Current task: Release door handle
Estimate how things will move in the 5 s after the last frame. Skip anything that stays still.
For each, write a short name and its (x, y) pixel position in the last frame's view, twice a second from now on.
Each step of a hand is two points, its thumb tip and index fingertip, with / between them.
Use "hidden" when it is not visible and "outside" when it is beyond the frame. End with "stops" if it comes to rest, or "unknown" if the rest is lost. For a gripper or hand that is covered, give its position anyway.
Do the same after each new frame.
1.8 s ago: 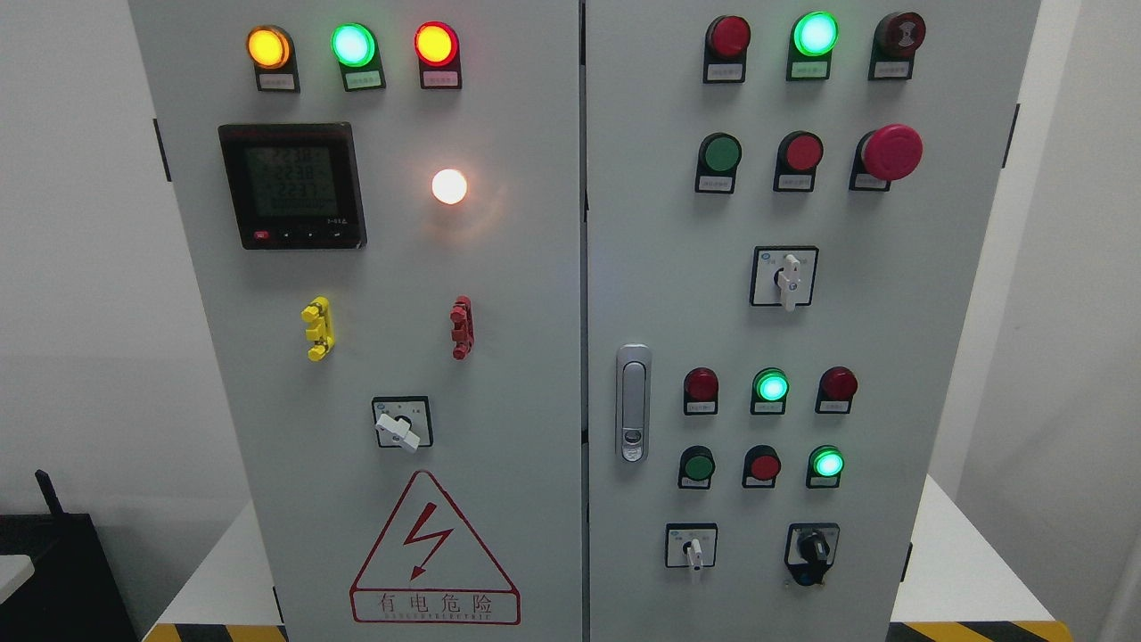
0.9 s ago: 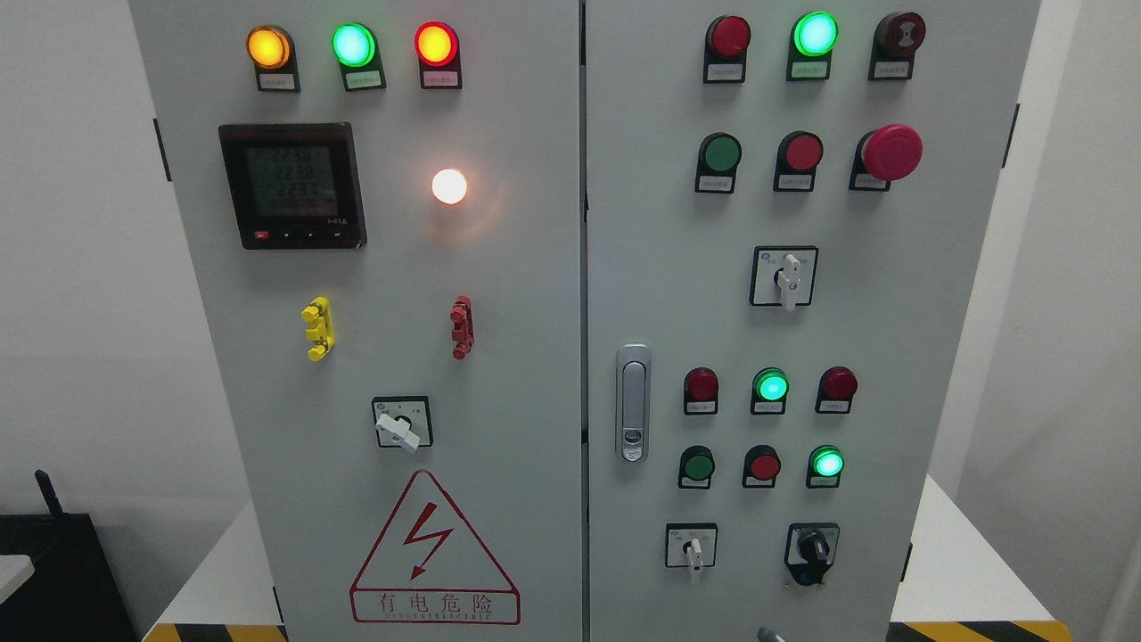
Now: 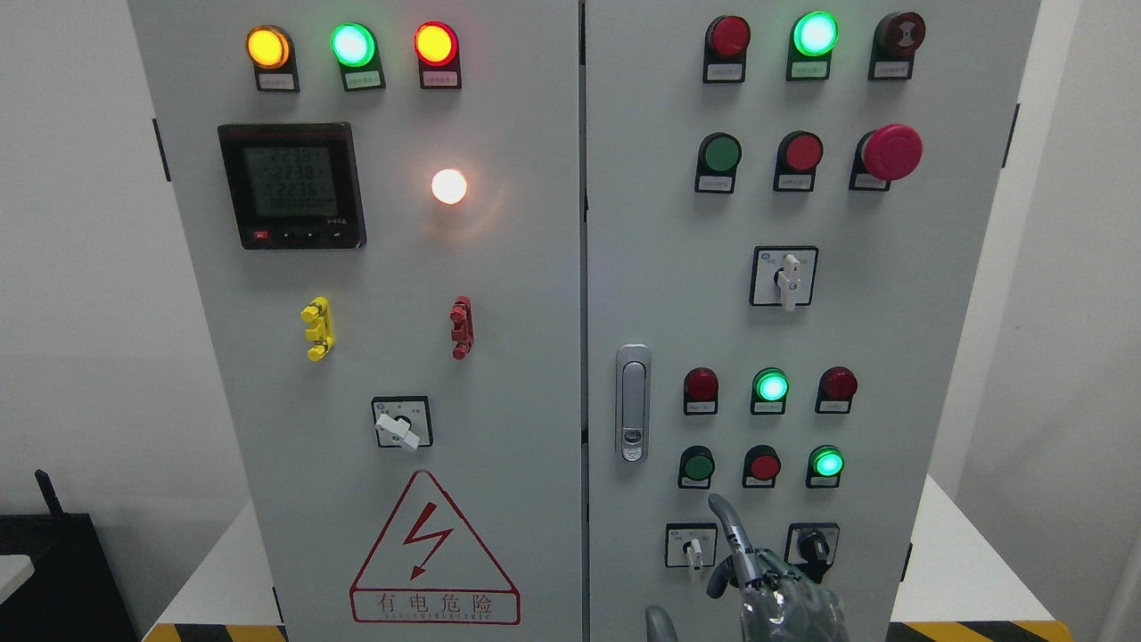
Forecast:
five-fingered robot hand: (654, 610)/(715, 499) (615, 587)/(669, 478) (596, 568)/(645, 463) (587, 556)/(633, 453) (588, 553)/(633, 450) (590, 552)/(634, 449) (590, 558)/(635, 451) (592, 556)/(636, 450) (594, 552)/(638, 448) (603, 539)/(644, 459) (615, 513)/(653, 480)

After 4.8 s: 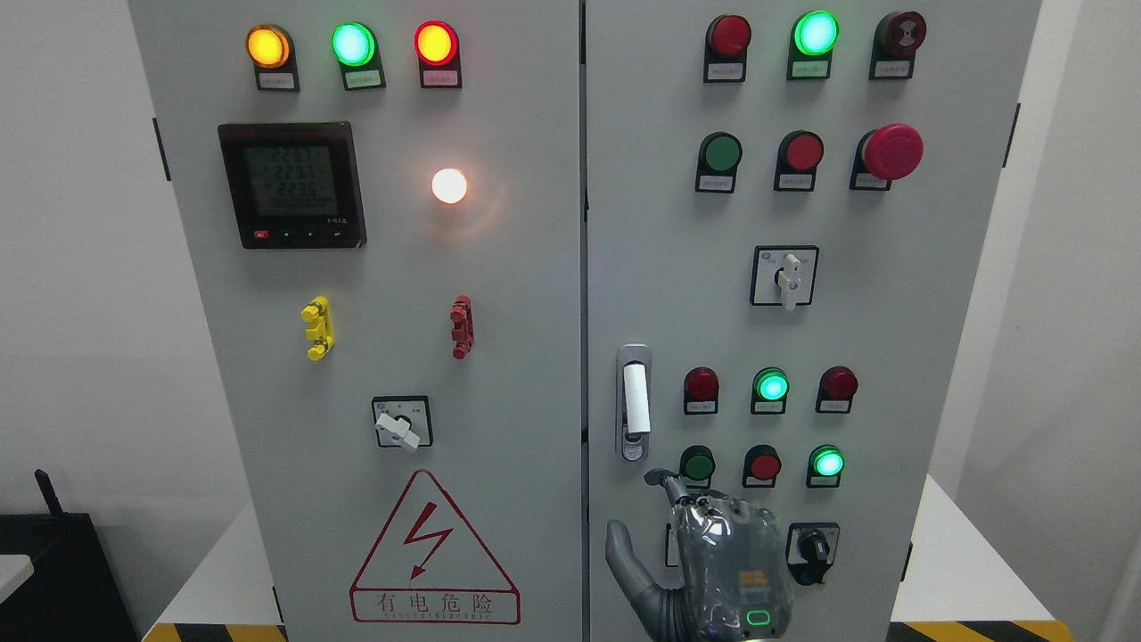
five-fingered robot hand: (615, 524)/(649, 476) (614, 493)/(659, 486) (613, 461)/(670, 496) (608, 447)/(669, 489) (606, 443)/(669, 484) (611, 437)/(673, 481) (617, 431)/(679, 479) (624, 425)/(684, 476) (632, 424)/(691, 474) (640, 424)/(697, 473) (649, 422)/(706, 469)

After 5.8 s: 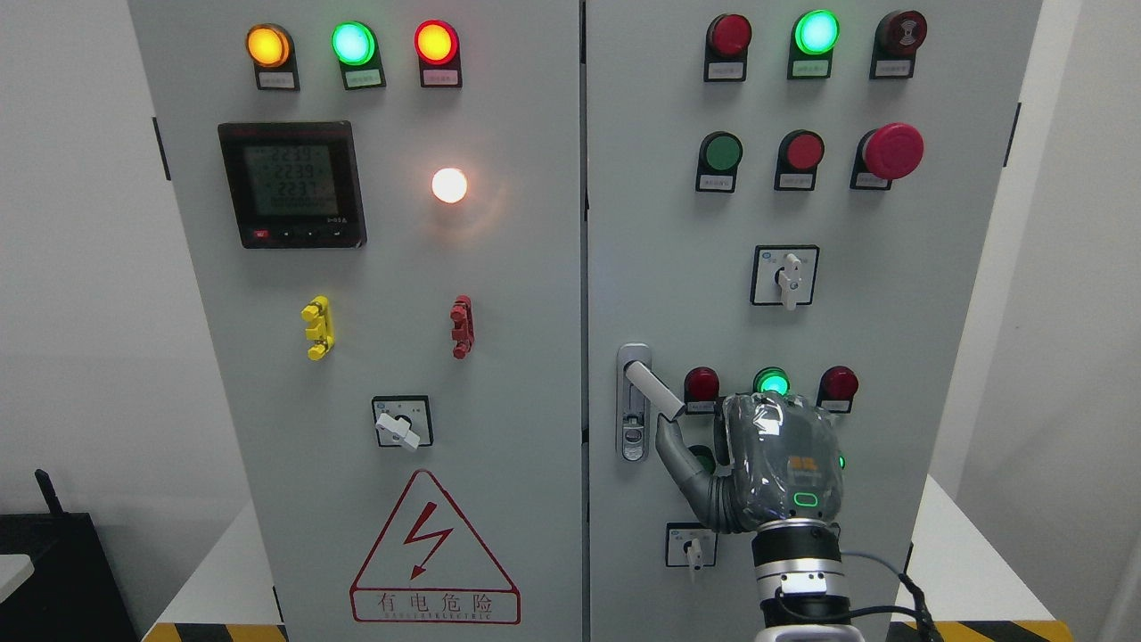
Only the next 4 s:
five-fingered robot hand: (665, 417)/(720, 460) (672, 411)/(727, 453) (679, 405)/(735, 446) (680, 404)/(736, 444) (682, 402)/(736, 442) (684, 418)/(738, 461) (690, 474)/(742, 506) (711, 528)/(753, 513) (729, 531)/(776, 456)

